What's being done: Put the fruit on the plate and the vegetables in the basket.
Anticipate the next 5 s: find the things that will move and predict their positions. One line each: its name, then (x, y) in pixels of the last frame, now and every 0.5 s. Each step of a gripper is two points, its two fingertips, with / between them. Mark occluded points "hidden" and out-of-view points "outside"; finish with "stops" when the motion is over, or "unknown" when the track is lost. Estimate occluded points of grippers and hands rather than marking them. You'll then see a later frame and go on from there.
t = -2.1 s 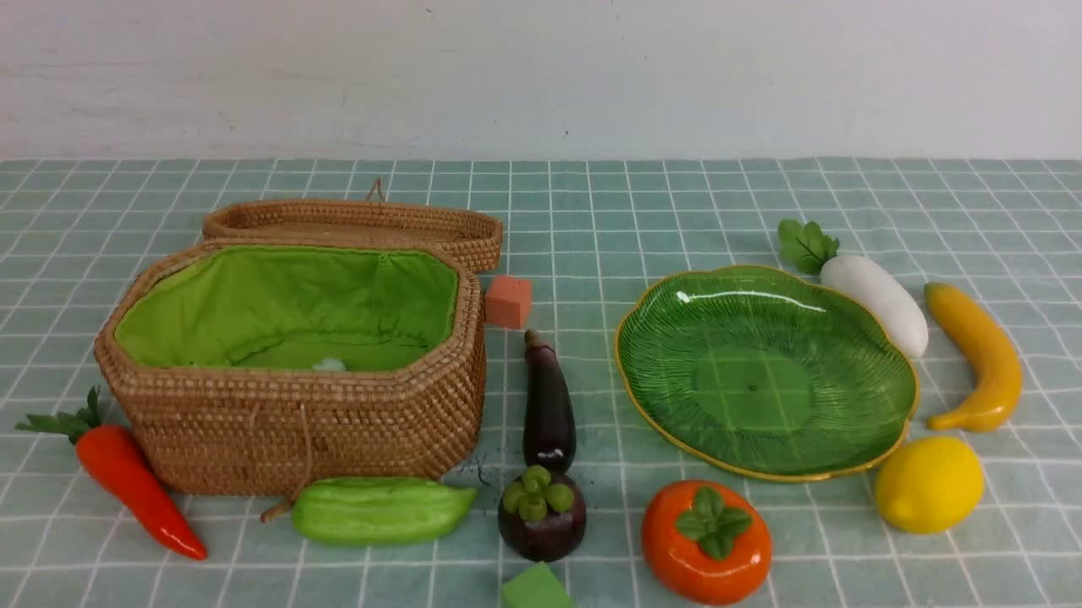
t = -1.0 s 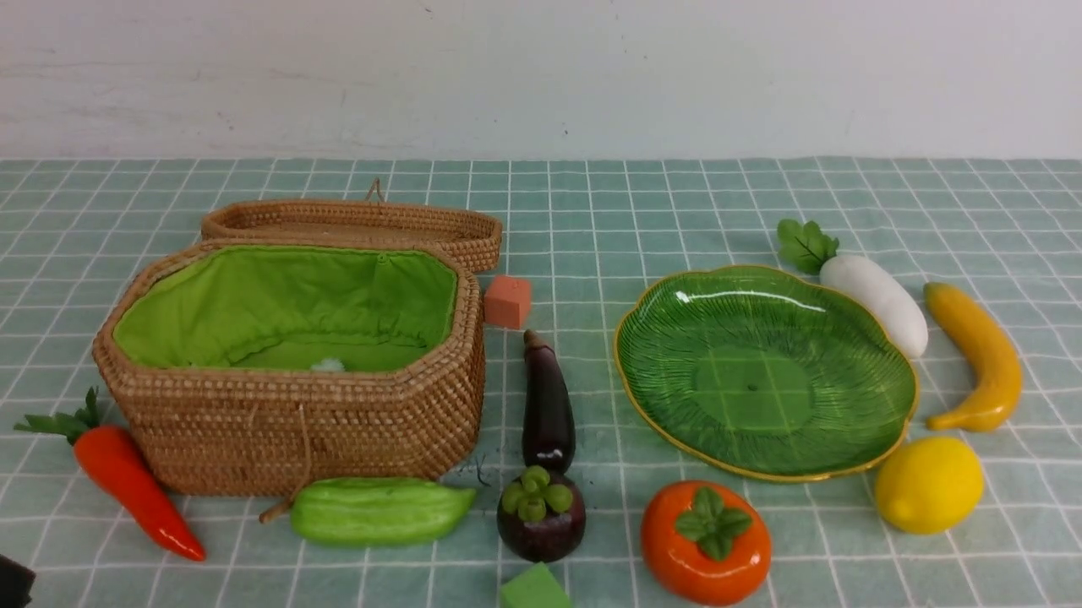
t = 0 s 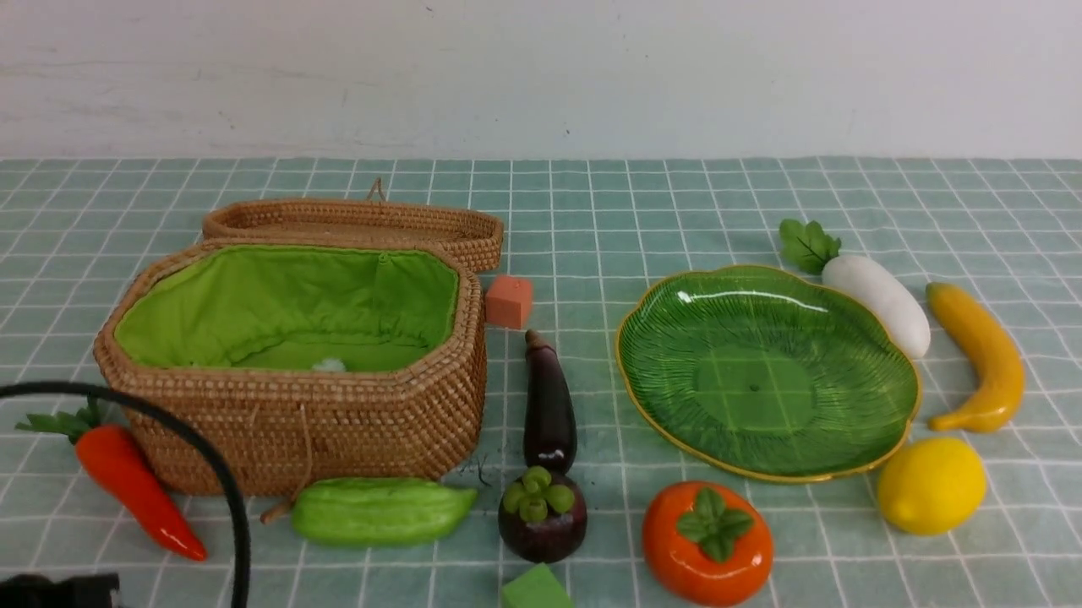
orange carrot: (122, 473) (122, 473) (122, 473) (122, 473) (124, 471) (126, 469) (131, 467) (116, 465) (85, 463) (27, 410) (154, 350)
robot's left gripper: outside (37, 476)/(37, 476) (68, 572)/(68, 572) (128, 521)/(141, 513) (124, 548)/(196, 501) (143, 543)/(205, 502) (159, 536)/(189, 516) (155, 548)/(185, 528) (114, 559)/(148, 539) outside/(6, 515) (126, 383)/(156, 413)

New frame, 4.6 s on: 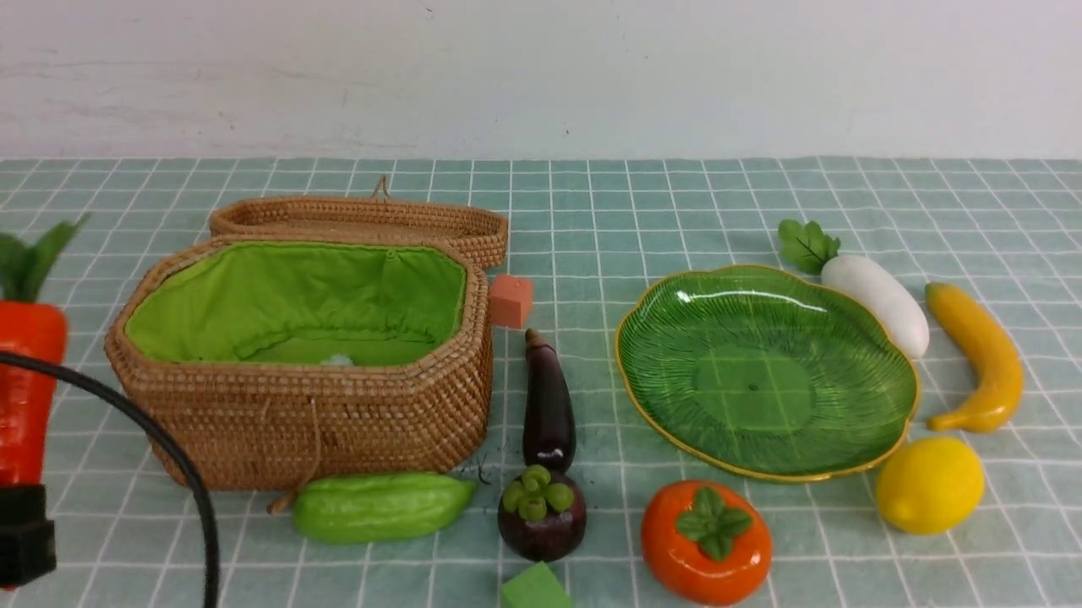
orange carrot: (14, 397) (189, 338) (331, 296) (337, 322) (344, 348) (347, 358) (347, 358) (347, 358) (347, 358) (347, 358) hidden
green bitter gourd: (384, 507) (382, 507) (380, 507) (380, 507) (380, 507) (380, 510) (379, 520) (368, 490) (305, 280) (273, 333) (270, 339)
robot's left gripper: outside/(25, 511) (166, 327)/(191, 360) (230, 294)/(233, 326) (244, 288)/(299, 353) (397, 567)/(400, 583) (401, 476)/(422, 569) (405, 489)/(420, 546) (400, 505)/(421, 564) (301, 195)/(324, 255) (298, 209)/(329, 288) (512, 471)/(537, 486)

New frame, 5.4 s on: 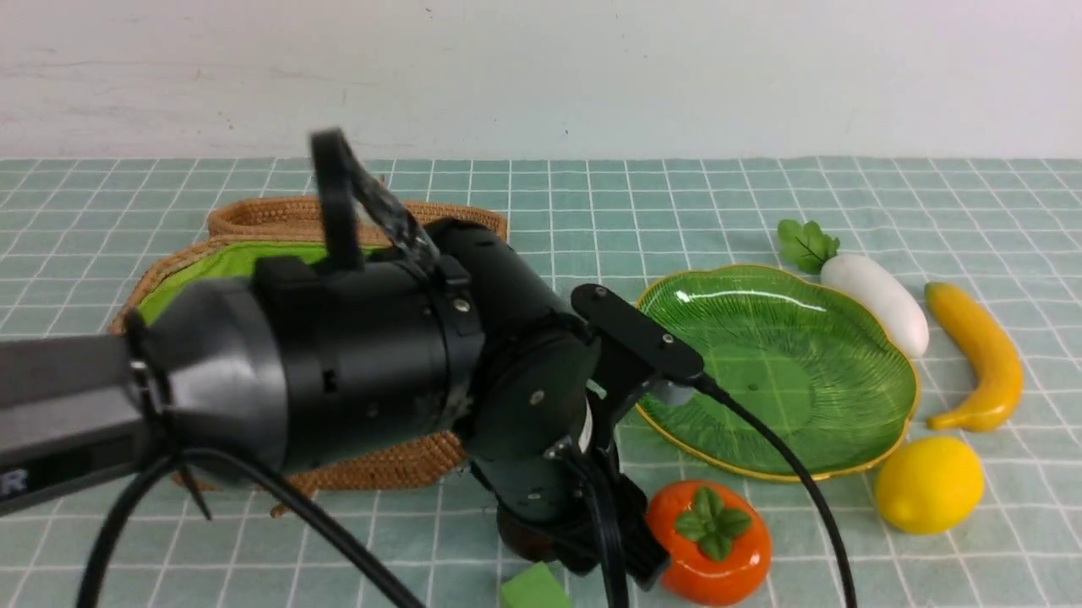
purple mangosteen: (539, 517) (543, 524) (541, 529) (737, 377) (762, 397) (740, 416) stops
dark purple eggplant: hidden hidden hidden (548, 410) (548, 410) (548, 410) (547, 410) (544, 410) (557, 390) (595, 291) (369, 284)
robot's left gripper: (549, 497)/(595, 541) (537, 476)/(594, 535) (534, 479)/(591, 530) (735, 293)/(810, 328) (749, 338)/(820, 379) (666, 291)/(717, 316) (529, 363)/(583, 386) (529, 412)/(587, 437) (530, 425)/(581, 448) (578, 285)/(636, 323) (213, 266)/(225, 328)

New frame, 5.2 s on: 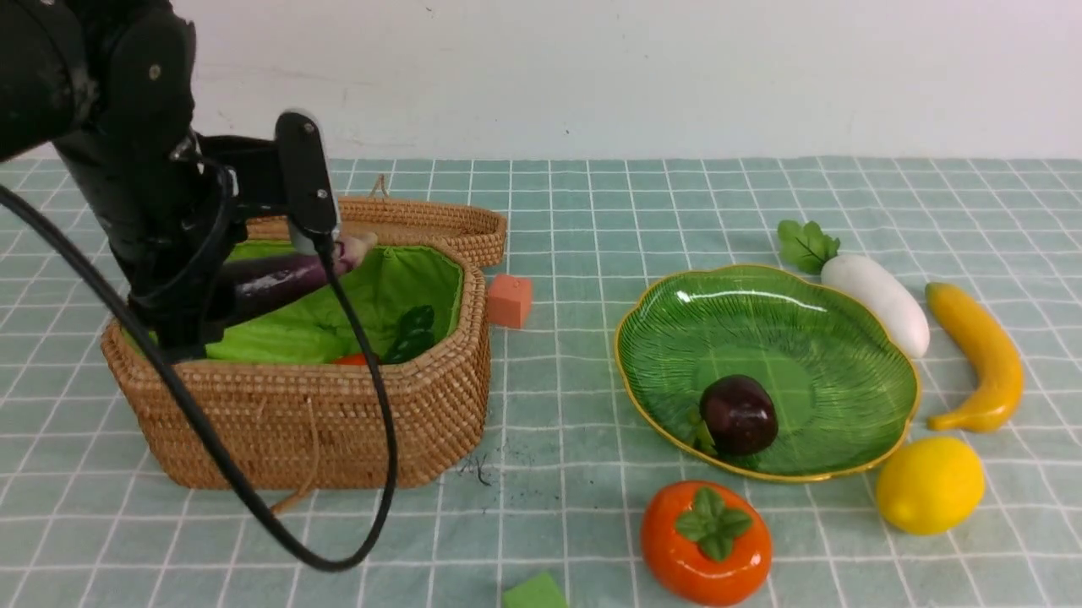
orange persimmon: (707, 540) (707, 540) (707, 540) (707, 540) (702, 540) (691, 540) (689, 537) (700, 527) (711, 517) (711, 520) (695, 522)
robot's left gripper: (202, 274)/(208, 332) (202, 273)/(240, 350) (351, 237)/(351, 237) (286, 581)/(286, 581) (196, 571)/(196, 571) (200, 584)/(200, 584) (204, 594)/(204, 594) outside outside outside outside
robot's right gripper: outside outside outside (880, 503)/(900, 499) (754, 537)/(806, 530) (686, 561)/(764, 559) (665, 571)/(740, 567) (674, 587)/(757, 579) (706, 570)/(787, 559) (719, 504)/(799, 513) (660, 512)/(734, 524)

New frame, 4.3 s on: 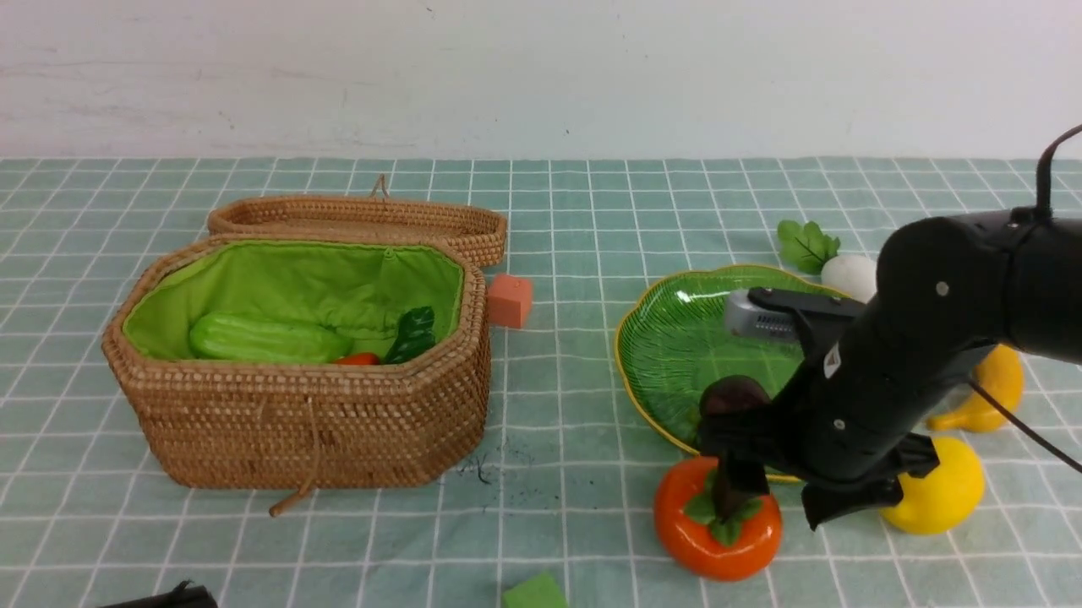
orange persimmon: (717, 519) (701, 521) (686, 524) (688, 494) (770, 390) (830, 351) (843, 378) (853, 399) (848, 393) stops
robot's left gripper: outside outside outside outside (199, 573)/(199, 573) (199, 573)/(200, 574) (199, 574)/(200, 577) (200, 588)/(202, 591) (203, 606)/outside stops
robot's right gripper: (715, 508)/(797, 512) (672, 503)/(747, 517) (656, 531)/(728, 538) (660, 540)/(722, 539) (779, 319)/(842, 332) (782, 357)/(854, 369) (939, 402)/(1014, 408) (927, 437)/(1030, 482) (907, 451)/(995, 494) (941, 448)/(1028, 479) (904, 452)/(990, 495)

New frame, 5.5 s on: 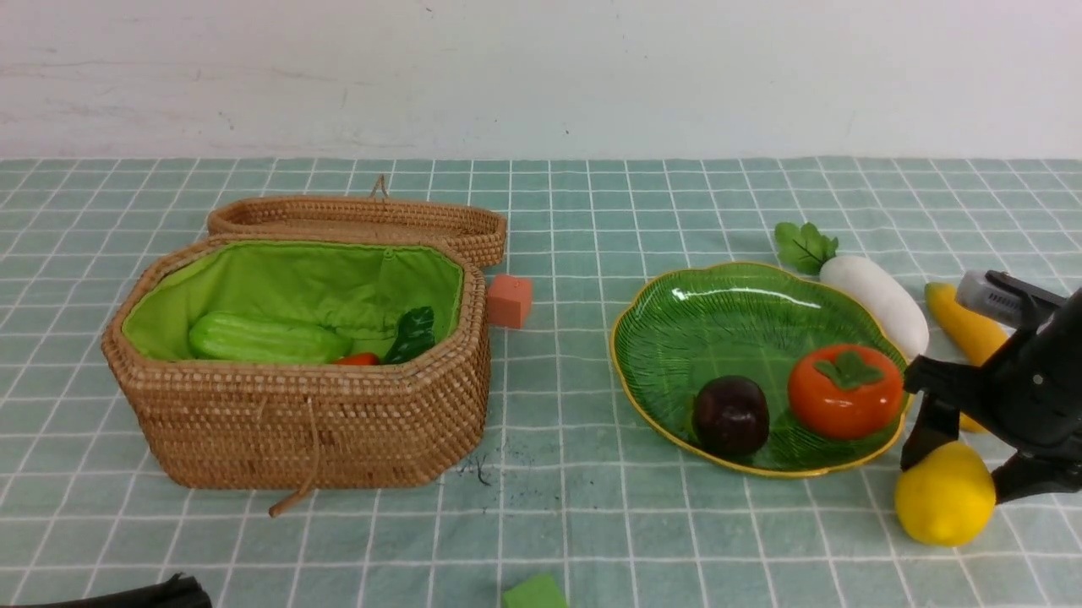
yellow lemon: (945, 495) (881, 408) (758, 297) (732, 329) (729, 329) (722, 328) stops
yellow banana: (986, 358) (986, 358) (986, 358) (986, 358) (985, 358) (984, 340) (968, 271) (862, 282) (808, 315) (800, 323) (801, 323)
robot's left gripper: outside (192, 563)/(195, 569) (214, 480)/(218, 485) (239, 486)/(243, 491) (239, 489)/(244, 495) (240, 493)/(246, 501) (243, 501)/(249, 509) (246, 510)/(251, 518) (245, 509)/(252, 518) (243, 505)/(250, 513) (226, 459)/(234, 469)
robot's right gripper: (905, 465)/(981, 496) (906, 366)/(981, 390) (716, 294)/(775, 293) (807, 235)/(871, 247) (981, 364)/(1039, 383) (972, 380)/(1013, 389) (952, 286)/(984, 264) (847, 292)/(870, 272) (828, 321)/(857, 291) (878, 220)/(933, 200) (834, 264)/(885, 259)

